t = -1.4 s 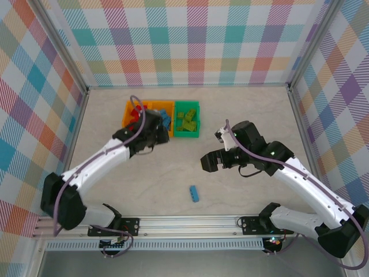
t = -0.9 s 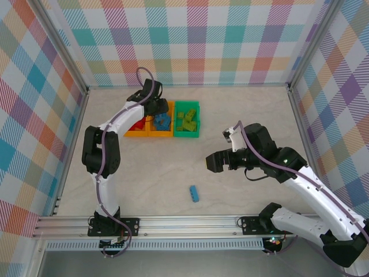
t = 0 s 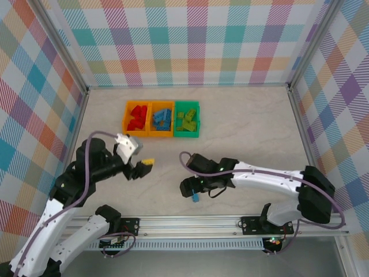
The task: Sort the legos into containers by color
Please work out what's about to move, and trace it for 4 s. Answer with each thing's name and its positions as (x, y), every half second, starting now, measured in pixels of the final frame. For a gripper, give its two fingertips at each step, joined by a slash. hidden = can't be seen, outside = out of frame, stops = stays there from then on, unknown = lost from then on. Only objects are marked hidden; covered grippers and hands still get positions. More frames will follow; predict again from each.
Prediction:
long blue lego brick: (194, 193) (196, 194) (186, 166) hidden (160, 122) stops
robot's left gripper: (143, 145)/(154, 159) (143, 178)/(148, 201) (143, 163)/(154, 185) (124, 149)/(145, 159) (122, 148)/(144, 154) (110, 149)/(132, 145) (110, 146)/(130, 142) (118, 139)/(137, 137) (119, 138)/(137, 137)
robot's right gripper: (185, 190)/(201, 185) (190, 192)/(197, 190) (181, 162)/(185, 161) (166, 117)/(170, 116) (154, 111)/(162, 109) (196, 120)/(213, 115) (248, 149)/(269, 149) (248, 135)/(268, 137) (247, 133)/(267, 135)

